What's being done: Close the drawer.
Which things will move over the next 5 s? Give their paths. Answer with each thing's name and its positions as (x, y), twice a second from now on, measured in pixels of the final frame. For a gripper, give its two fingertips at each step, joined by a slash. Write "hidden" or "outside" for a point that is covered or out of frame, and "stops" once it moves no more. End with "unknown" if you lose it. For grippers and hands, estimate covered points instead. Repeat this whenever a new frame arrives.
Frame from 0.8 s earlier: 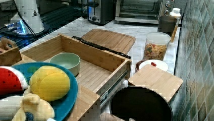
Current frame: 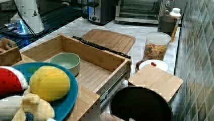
wooden drawer with black handle: (78, 66) (78, 66) (78, 66) (78, 66) (78, 66) (78, 66) (74, 68) (65, 75) (56, 81) (47, 88) (39, 95)
black robot gripper: outside outside (117, 30)/(119, 30) (116, 36)/(118, 37) (115, 42)/(117, 43) (106, 45)/(108, 46) (98, 50)/(100, 50) (91, 55)/(93, 56) (84, 61)/(87, 62) (77, 66)/(80, 68) (70, 72)/(73, 73)

